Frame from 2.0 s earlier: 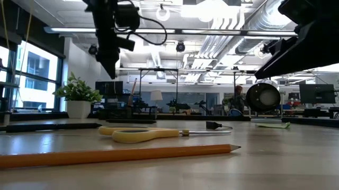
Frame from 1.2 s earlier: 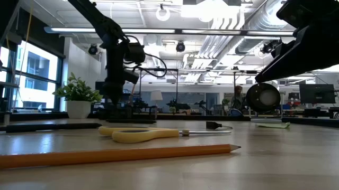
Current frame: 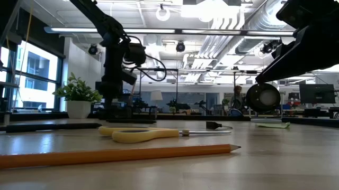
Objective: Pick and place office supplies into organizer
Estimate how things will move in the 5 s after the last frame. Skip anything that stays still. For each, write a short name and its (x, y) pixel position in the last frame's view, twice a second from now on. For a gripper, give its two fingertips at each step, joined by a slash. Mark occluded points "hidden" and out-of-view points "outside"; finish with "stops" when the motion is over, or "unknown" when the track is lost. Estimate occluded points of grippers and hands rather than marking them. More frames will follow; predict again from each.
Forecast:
robot's left gripper: (111, 98)/(109, 104) (99, 96)/(98, 99) (116, 87)/(114, 83) (132, 64)/(130, 61) (127, 44)/(124, 40) (132, 38)/(131, 33) (140, 48)/(139, 44) (139, 59)/(137, 55) (135, 63)/(132, 59) (134, 70)/(131, 67) (134, 69)/(132, 66)
robot's right gripper: (263, 78)/(257, 80) (262, 74)/(256, 78) (247, 93)/(242, 94) (210, 100)/(207, 100) (209, 100)/(201, 96) (217, 122)/(205, 117) (221, 125)/(209, 122) (215, 129)/(204, 126) (216, 133)/(208, 131) (216, 124)/(205, 122) (222, 123)/(211, 120)

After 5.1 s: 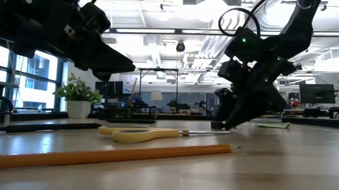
black binder clip: (221, 126) (221, 126) (207, 110) (172, 80) (146, 70) (129, 73) (119, 74) hidden hidden hidden hidden
robot's left gripper: (134, 69)/(132, 66) (134, 70)/(132, 67) (134, 70)/(132, 67) (128, 51)/(125, 47) (116, 34)/(114, 31) (111, 35)/(109, 32) (107, 21)/(103, 17) (106, 19)/(103, 14) (103, 28)/(99, 24) (103, 33)/(99, 28) (108, 37)/(105, 33)
robot's right gripper: (224, 128)/(213, 125) (224, 132)/(214, 129) (212, 124)/(206, 122) (168, 75)/(168, 75) (134, 71)/(136, 71) (121, 72)/(125, 73) (117, 75)/(122, 76) (121, 75)/(126, 77) (134, 73)/(138, 74) (172, 103)/(173, 104) (199, 107)/(199, 107)

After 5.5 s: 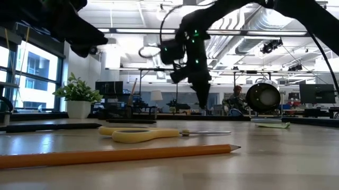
black pen: (51, 127) (51, 127) (51, 127) (52, 127) (52, 127) (53, 127) (64, 126) (81, 115) (96, 98) (100, 92) (103, 86)
robot's left gripper: (107, 41)/(104, 37) (107, 43)/(104, 39) (108, 52)/(105, 49) (89, 104)/(87, 103) (70, 122)/(66, 121) (75, 128)/(72, 129) (87, 127)/(84, 128) (95, 119)/(93, 119) (122, 86)/(121, 87) (124, 84)/(123, 84) (125, 83)/(125, 83)
robot's right gripper: (204, 107)/(204, 107) (211, 88)/(211, 88) (238, 85)/(238, 85) (226, 82)/(225, 83) (216, 92)/(216, 92) (210, 92)/(210, 92) (203, 86)/(203, 86) (192, 78)/(192, 78) (180, 79)/(180, 79) (146, 70)/(147, 67) (134, 81)/(136, 71)

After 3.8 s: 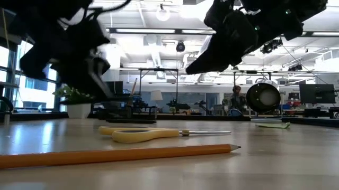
black pen: (95, 100) (98, 94) (102, 88) (105, 82) (112, 74) (120, 67) (166, 35) hidden hidden hidden hidden
robot's left gripper: (110, 101)/(109, 101) (123, 85)/(122, 85) (125, 83)/(125, 83) (127, 80)/(127, 80) (128, 80)/(127, 80) (133, 64)/(133, 64) outside outside outside outside outside
robot's right gripper: (187, 72)/(187, 72) (160, 62)/(161, 62) (136, 85)/(139, 75) (134, 83)/(135, 75) (134, 81)/(135, 78) (140, 76)/(141, 75) (176, 57)/(177, 57) outside outside outside outside

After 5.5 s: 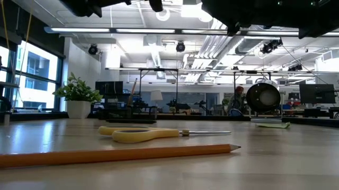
black pen: hidden (198, 1) (187, 7) (176, 18) (164, 34) (143, 62) (130, 80) (129, 79) (130, 73) (126, 75) (122, 90)
robot's left gripper: outside outside outside (176, 5)/(176, 5) (160, 19)/(160, 19) (138, 55)/(138, 55) (132, 72)/(133, 72) (131, 69)/(131, 69) (131, 67)/(131, 67) (128, 67)/(128, 67) (124, 78)/(126, 79)
robot's right gripper: (202, 6)/(201, 8) (201, 18)/(200, 21) (201, 31)/(201, 35) (202, 38)/(202, 42) (203, 47)/(203, 50) (203, 60)/(204, 63) (201, 71)/(202, 74) stops

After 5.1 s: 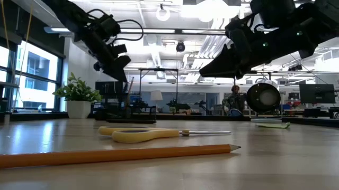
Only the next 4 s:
black pen: (121, 94) (119, 102) (116, 106) (113, 110) (111, 114) stops
robot's left gripper: (123, 81)/(125, 81) (124, 83)/(128, 83) (111, 93)/(115, 94) (114, 98)/(118, 99) (117, 99)/(121, 101) (119, 99)/(123, 100) (119, 98)/(122, 99) (119, 93)/(122, 92) (135, 70)/(135, 65)

